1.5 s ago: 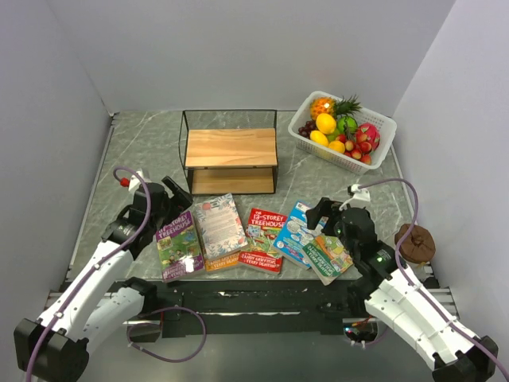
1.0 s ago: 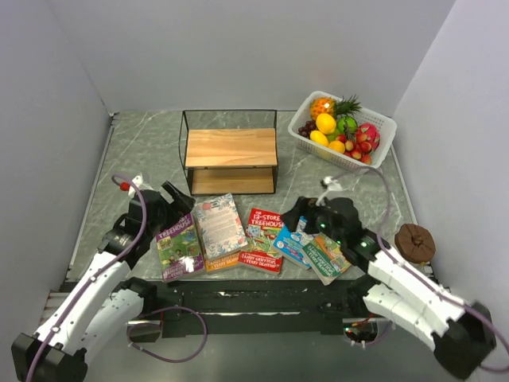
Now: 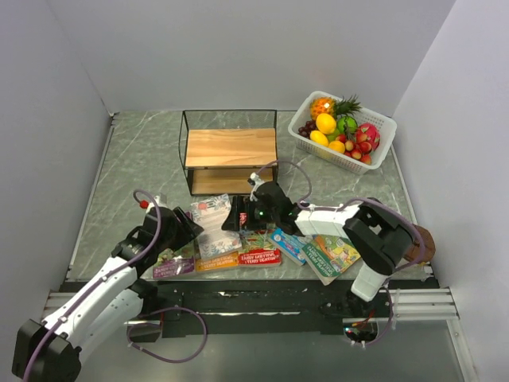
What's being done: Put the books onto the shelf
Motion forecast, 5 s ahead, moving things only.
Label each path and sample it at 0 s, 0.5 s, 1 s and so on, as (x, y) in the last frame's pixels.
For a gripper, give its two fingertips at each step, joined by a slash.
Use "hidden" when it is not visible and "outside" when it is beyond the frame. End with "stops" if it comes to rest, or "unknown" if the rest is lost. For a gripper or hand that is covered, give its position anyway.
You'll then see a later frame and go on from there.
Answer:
white floral book: (216, 227) (214, 231) (212, 236) (219, 242) (226, 243) (228, 232) (228, 222) (226, 207) (219, 167) (203, 134) (191, 112)
robot's left gripper: (190, 237)/(202, 229) (191, 242)/(200, 236) (188, 243)/(198, 237) (183, 220)/(199, 209) (190, 211)/(205, 207) (186, 209)/(201, 202) (205, 208)/(212, 208) (210, 209)/(211, 210) (203, 152)/(207, 152) (188, 119)/(194, 119) (185, 112)/(192, 112)
robot's right gripper: (222, 227)/(241, 227) (219, 234)/(228, 235) (224, 236)/(225, 236) (233, 243)/(236, 242) (242, 239)/(243, 238) (251, 227)/(252, 226) (247, 221)/(248, 220) (249, 220)/(250, 219) (256, 184)/(274, 179) (286, 159)/(312, 164) (287, 154)/(313, 161)

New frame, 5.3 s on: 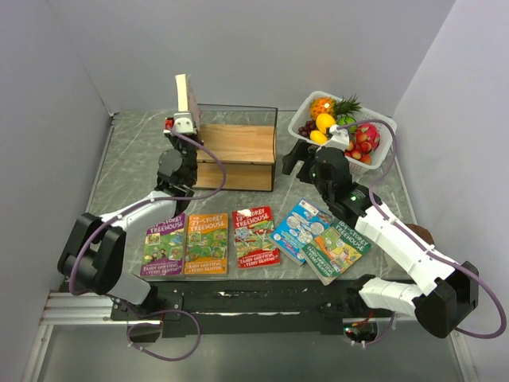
blue book: (300, 232) (300, 232) (300, 232) (300, 232) (300, 232) (299, 232) (297, 229) (295, 228) (294, 227) (292, 227) (288, 205)
robot's left gripper: (185, 113)/(191, 113) (183, 111)/(198, 111) (166, 103)/(194, 101) (145, 126)/(169, 115) (228, 233)/(246, 229) (265, 230)/(279, 226) (274, 248)/(288, 244) (250, 235)/(269, 228) (261, 235)/(279, 229) (274, 241)/(277, 241) (268, 227)/(271, 227)
robot's right gripper: (285, 157)/(311, 164) (283, 160)/(309, 166) (283, 160)/(308, 167) (276, 199)/(299, 201) (273, 227)/(297, 230) (290, 226)/(313, 234) (288, 225)/(309, 234) (291, 225)/(312, 235) (297, 230)/(318, 241) (288, 225)/(307, 236) (287, 216)/(310, 221)

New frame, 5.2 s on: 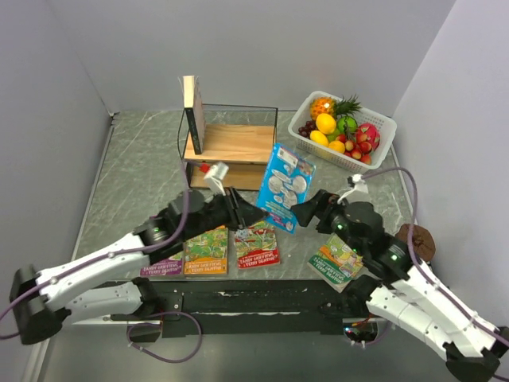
blue book: (285, 188) (264, 170) (264, 176) (269, 177) (269, 185) (267, 198) (266, 210) (265, 218) (263, 219) (251, 182) (231, 119)
robot's left gripper: (264, 213)/(267, 213) (240, 202)/(243, 203) (240, 206)/(243, 207) (243, 208)/(244, 209) (245, 212)/(247, 214) (195, 177)/(207, 192) (230, 186)/(244, 205) (228, 184)/(241, 200) (240, 198)/(241, 204) (233, 178)/(236, 181) (214, 110)/(220, 111)
robot's right gripper: (292, 207)/(314, 211) (286, 201)/(297, 199) (289, 191)/(293, 186) (280, 186)/(284, 182) (268, 179)/(264, 178) (270, 194)/(268, 190) (264, 209)/(263, 206) (264, 219)/(262, 215) (262, 220)/(260, 216) (254, 186)/(262, 172) (285, 144)/(308, 149)

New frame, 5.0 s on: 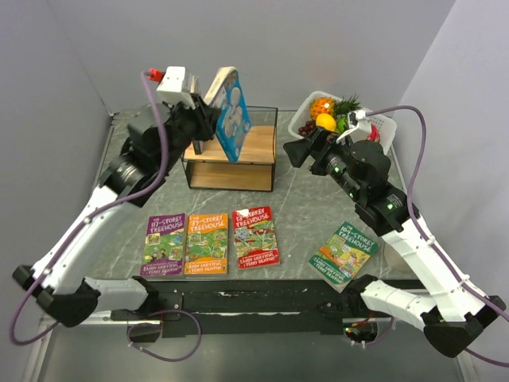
blue book: (229, 114) (219, 109) (213, 107) (209, 112) (208, 115) (208, 116) (208, 116) (208, 116) (208, 115) (204, 115) (196, 115)
robot's left gripper: (214, 108)/(219, 109) (213, 103)/(219, 103) (207, 103)/(213, 103) (203, 107)/(209, 107) (195, 108)/(216, 107) (182, 92)/(209, 90) (227, 94)/(228, 94) (256, 121)/(256, 121) (248, 125)/(248, 125) (230, 124)/(232, 124) (217, 125)/(221, 124)
robot's right gripper: (286, 144)/(310, 149) (289, 147)/(314, 154) (284, 154)/(309, 161) (283, 156)/(308, 162) (282, 158)/(306, 164) (281, 158)/(305, 165) (276, 156)/(300, 162) (269, 139)/(286, 144) (275, 139)/(277, 140) stops

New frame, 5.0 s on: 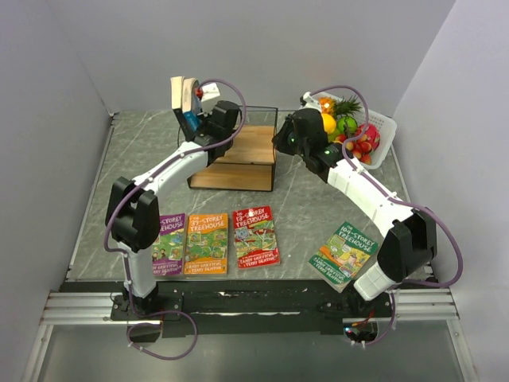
blue book: (195, 115) (207, 115) (206, 115) (202, 115) stops
robot's left gripper: (217, 125)/(221, 124) (230, 133)/(234, 132) (218, 134)/(222, 133) (210, 135)/(214, 134) (204, 133)/(207, 132) (207, 134)/(212, 133) (223, 126)/(230, 125) (208, 142)/(219, 139) (228, 229)/(236, 229) (244, 239)/(249, 239) (239, 234)/(249, 234)
robot's right gripper: (275, 139)/(276, 139) (275, 139)/(276, 139) (275, 139)/(276, 139) (274, 138)/(275, 139) (274, 138)/(275, 139) (272, 138)/(279, 140) (270, 137)/(288, 144) (278, 179)/(301, 185) (267, 221)/(289, 226) (257, 231)/(268, 233) (261, 235)/(263, 235)

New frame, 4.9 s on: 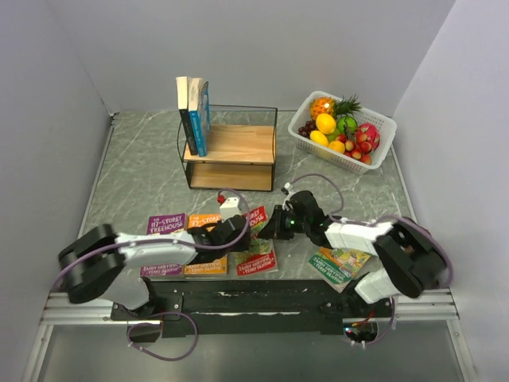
red book: (252, 241) (259, 233) (262, 227) (260, 211) (257, 168) (254, 125) (230, 115) (220, 114) stops
robot's left gripper: (243, 238)/(250, 238) (222, 203)/(242, 203) (222, 206)/(242, 208) (229, 208)/(237, 214) (237, 212)/(238, 214) (237, 128)/(242, 129) (221, 105)/(225, 104) (214, 103)/(218, 103) (213, 104)/(217, 105) (205, 107)/(219, 108) (196, 103)/(216, 104)
robot's right gripper: (260, 235)/(261, 235) (268, 217)/(270, 217) (271, 214)/(273, 213) (267, 219)/(268, 217) (268, 222)/(268, 220) (292, 161)/(316, 161) (292, 153)/(317, 158) (278, 149)/(303, 155) (274, 136)/(296, 142) (271, 137)/(292, 143) (270, 137)/(292, 143)

